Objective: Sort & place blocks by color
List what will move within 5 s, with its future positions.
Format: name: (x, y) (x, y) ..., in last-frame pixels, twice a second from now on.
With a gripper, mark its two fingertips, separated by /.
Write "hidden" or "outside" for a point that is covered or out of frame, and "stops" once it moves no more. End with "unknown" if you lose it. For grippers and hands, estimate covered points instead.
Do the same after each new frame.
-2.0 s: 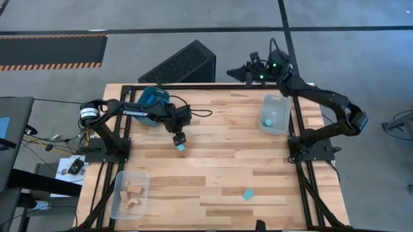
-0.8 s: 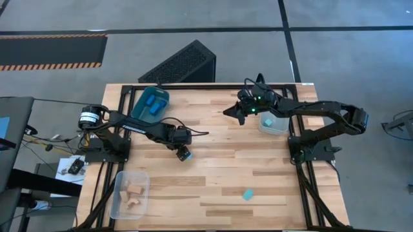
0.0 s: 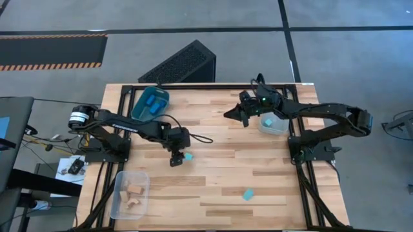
teal cube: (188, 157) (188, 157) (188, 157) (188, 157) (188, 157) (188, 157) (194, 147) (201, 136) (208, 125) (208, 123) (209, 121)
robot's left gripper: (184, 148)/(184, 157) (192, 151)/(190, 160) (187, 148)/(184, 156) (185, 148)/(182, 156) (190, 149)/(186, 159) (191, 151)/(187, 160) (195, 146)/(194, 149) (210, 128)/(209, 133) (211, 123)/(210, 128) (210, 120)/(210, 125) (211, 119)/(211, 124)
robot's right gripper: (224, 116)/(224, 115) (227, 113)/(227, 111) (223, 89)/(223, 85) (220, 107)/(220, 104) (220, 127)/(221, 124) (226, 137)/(228, 135) (222, 146)/(224, 146) (211, 128)/(215, 129) (209, 125)/(212, 125) (208, 122)/(211, 122) (207, 121)/(209, 121)

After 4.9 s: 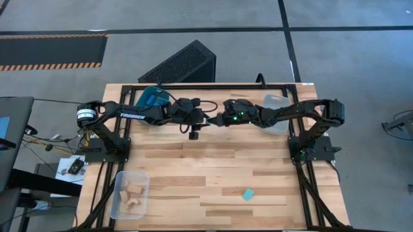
teal cube: (208, 121) (209, 121) hidden hidden hidden hidden (279, 122) stops
robot's left gripper: (210, 119)/(210, 125) (213, 117)/(213, 123) (213, 118)/(213, 123) (204, 117)/(207, 125) (199, 115)/(202, 123) (194, 117)/(199, 123) (192, 98)/(196, 106) (194, 94)/(198, 103) (200, 106)/(203, 115) (204, 120)/(205, 129) (219, 139)/(218, 149)
robot's right gripper: (207, 120)/(209, 120) (207, 121)/(209, 121) (207, 121)/(208, 121) (236, 110)/(237, 110) (278, 113)/(281, 113) (276, 121)/(281, 120) (246, 108)/(251, 106) (233, 108)/(235, 105) (221, 122)/(223, 119) (230, 136)/(232, 133) (247, 168)/(250, 165)

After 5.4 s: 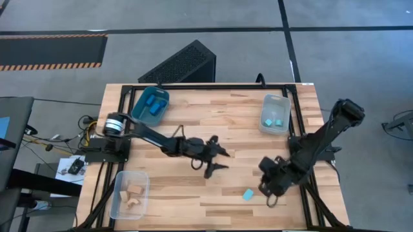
teal rectangular block: (248, 195) (248, 195) (232, 185) (218, 180) (213, 179) stops
robot's left gripper: (230, 157)/(228, 167) (233, 173)/(233, 183) (229, 176)/(230, 186) (227, 174)/(228, 185) (216, 164)/(222, 170) (221, 180)/(218, 190) (218, 180)/(213, 190) (217, 171)/(208, 182) (219, 170)/(209, 178) (218, 176)/(207, 182) (216, 173)/(210, 178)
robot's right gripper: (261, 180)/(264, 176) (268, 205)/(269, 201) (243, 185)/(243, 181) (247, 173)/(247, 169) (250, 176)/(252, 173) (250, 179)/(252, 176) (249, 183)/(250, 178) (244, 181)/(248, 172) (240, 176)/(245, 168) (239, 177)/(244, 170) (238, 178)/(244, 172)

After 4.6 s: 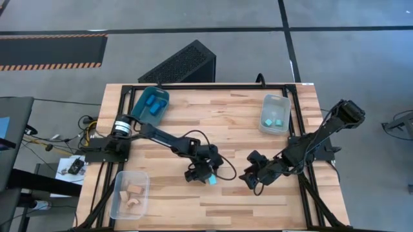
teal rectangular block: (212, 179) (213, 179) (214, 180) (216, 180) (216, 180) (216, 180) (216, 180) (216, 180) (216, 180) (217, 181) (218, 165)
robot's left gripper: (216, 177)/(206, 182) (216, 172)/(211, 176) (214, 172)/(213, 172) (216, 146)/(216, 146) (212, 165)/(207, 169) (222, 173)/(212, 181) (219, 179)/(211, 184) (217, 177)/(213, 180) (219, 177)/(211, 184) (219, 181)/(215, 183) (222, 167)/(219, 170)
robot's right gripper: (239, 178)/(244, 171) (238, 176)/(244, 171) (235, 170)/(241, 165) (230, 153)/(237, 152) (230, 160)/(237, 158) (229, 170)/(235, 167) (232, 176)/(238, 174) (233, 175)/(240, 173) (225, 169)/(227, 164) (229, 172)/(234, 166) (233, 168)/(238, 162)

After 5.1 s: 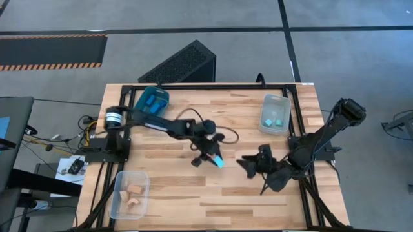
teal rectangular block: (219, 162) (221, 144) (221, 142) (222, 127) (221, 110) (222, 106) (223, 106) (224, 103) (226, 96) stops
robot's left gripper: (221, 162)/(218, 165) (225, 144)/(222, 148) (226, 144)/(222, 149) (227, 124)/(224, 129) (225, 110)/(223, 115) (225, 104)/(224, 110) (227, 104)/(225, 109) (228, 98)/(227, 104) (228, 95)/(228, 101) stops
robot's right gripper: (236, 162)/(241, 158) (231, 148)/(236, 148) (221, 138)/(226, 138) (215, 127)/(220, 127) (216, 110)/(217, 111) (217, 102)/(218, 103) (217, 98)/(218, 99) (216, 104)/(216, 105) (218, 101)/(218, 102) (219, 98)/(218, 99) (221, 94)/(220, 95)

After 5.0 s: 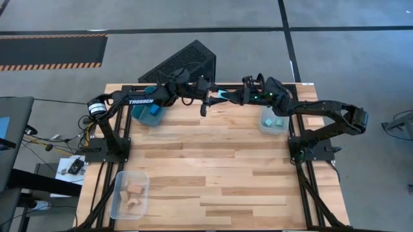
teal rectangular block: (225, 95) hidden hidden (272, 116) hidden (271, 115) stops
robot's left gripper: (228, 93)/(227, 98) (227, 91)/(227, 99) (207, 95)/(210, 104) (206, 100)/(210, 109) (202, 99)/(203, 104) (187, 106)/(187, 107) (183, 116)/(183, 117) (173, 116)/(173, 116) (161, 115)/(161, 116) (158, 121)/(158, 121) (159, 130)/(159, 130)
robot's right gripper: (221, 94)/(220, 95) (222, 93)/(221, 93) (257, 109)/(261, 108) (267, 116)/(277, 114) (240, 119)/(246, 116) (239, 128)/(239, 127) (242, 143)/(242, 142) (250, 144)/(250, 144) (257, 140)/(257, 140) (261, 143)/(261, 143) (263, 140)/(263, 140)

